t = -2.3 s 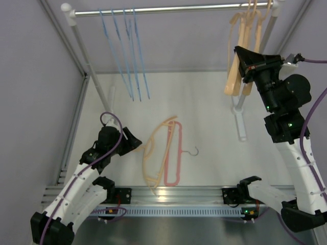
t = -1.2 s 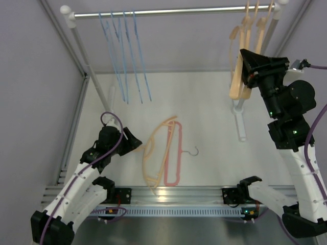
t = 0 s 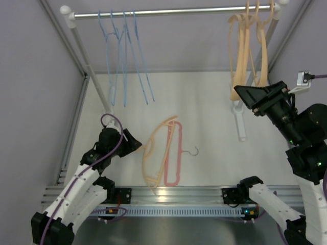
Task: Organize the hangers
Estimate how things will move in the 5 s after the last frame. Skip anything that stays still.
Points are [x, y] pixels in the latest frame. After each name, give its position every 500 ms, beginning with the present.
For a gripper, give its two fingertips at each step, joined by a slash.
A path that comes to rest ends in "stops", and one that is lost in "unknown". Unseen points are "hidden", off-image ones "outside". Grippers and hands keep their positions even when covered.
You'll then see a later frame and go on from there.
beige plastic hanger: [156, 152] [156, 152] [156, 152] [156, 152] [156, 152] [156, 152] [154, 152] [154, 151] [159, 150] [166, 149] [173, 150]
robot's left gripper: [132, 148]/[141, 144] [132, 148]/[141, 143] [131, 145]/[140, 140] [130, 145]/[139, 140] [130, 145]/[139, 140] [130, 145]/[139, 140] [131, 145]/[139, 141] [131, 145]/[139, 140] [130, 144]/[139, 139] [130, 140]/[139, 135] [129, 138]/[138, 133]
robot's right gripper: [235, 86]/[239, 88] [191, 98]/[197, 98] [161, 162]/[167, 159] [145, 179]/[151, 176] [143, 181]/[149, 177] [143, 179]/[148, 176] [142, 178]/[143, 177] [149, 176]/[150, 176] [155, 175]/[155, 174] [162, 173]/[162, 173] [174, 166]/[175, 166]

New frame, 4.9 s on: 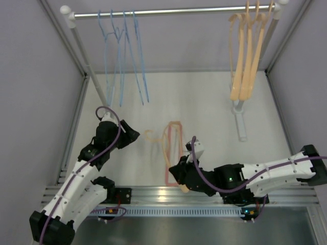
beige plastic hanger: [238, 53] [238, 53] [237, 53] [236, 53] [236, 54] [237, 53] [235, 50] stops
beige plastic hanger: [171, 150] [178, 147] [181, 134] [191, 114] [208, 87] [222, 65] [225, 54] [220, 50] [221, 50] [222, 47] [221, 50]
robot's right gripper: [170, 168]/[171, 168] [181, 160]/[182, 160] [186, 146]/[187, 146] [186, 127]/[186, 127] [205, 99]/[205, 99] [222, 73]/[222, 73] [224, 60]/[224, 61] [216, 58]/[217, 58] [220, 50]/[220, 51] [221, 49]/[222, 50] [219, 52]/[220, 53]

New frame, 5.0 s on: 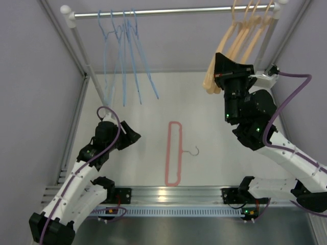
beige plastic hanger: [232, 50] [232, 50] [233, 52] [231, 52] [233, 52] [234, 52] [234, 52] [235, 52] [237, 52] [238, 52] [240, 52]
beige plastic hanger: [221, 50] [222, 54] [223, 54] [222, 54] [225, 54] [224, 54] [225, 54] [227, 54] [229, 54] stops
robot's left gripper: [131, 140]/[139, 135] [130, 141]/[139, 136] [130, 141]/[139, 136] [130, 141]/[139, 136] [137, 149]/[146, 145] [154, 153]/[165, 153] [160, 155]/[169, 156] [166, 156]/[171, 157] [170, 156]/[170, 156] [166, 152]/[166, 152] [165, 150]/[166, 150]
robot's right gripper: [219, 53]/[219, 54] [222, 56]/[224, 58] [232, 59]/[233, 65] [183, 101]/[191, 102] [170, 152]/[180, 151] [195, 161]/[203, 162] [198, 163]/[207, 164] [200, 163]/[208, 163] [200, 163]/[209, 164] [200, 163]/[209, 163] [186, 166]/[197, 166]

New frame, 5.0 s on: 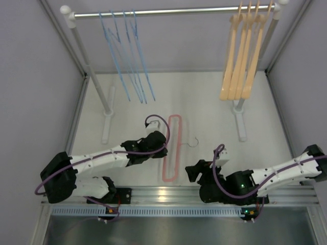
pink hanger with metal hook: [173, 148] [172, 146] [170, 143] [165, 138] [172, 129] [185, 83] [189, 47] [185, 34] [181, 39] [187, 46] [188, 46]
robot's left gripper: [165, 150]/[165, 150] [165, 150]/[165, 150] [164, 150]/[164, 150] [155, 146]/[166, 144] [143, 142]/[154, 139] [139, 144]/[150, 142] [138, 145]/[149, 143] [138, 145]/[149, 143] [137, 146]/[148, 144] [137, 145]/[149, 143] [138, 142]/[150, 141]
robot's right gripper: [187, 166]/[198, 166] [172, 168]/[181, 167] [171, 168]/[172, 168] [166, 163]/[167, 163] [175, 152]/[176, 152] [190, 106]/[191, 106] [197, 67]/[197, 67] [191, 55]/[192, 55] [189, 62]/[190, 62] [201, 73]/[216, 71] [206, 123]/[217, 118]

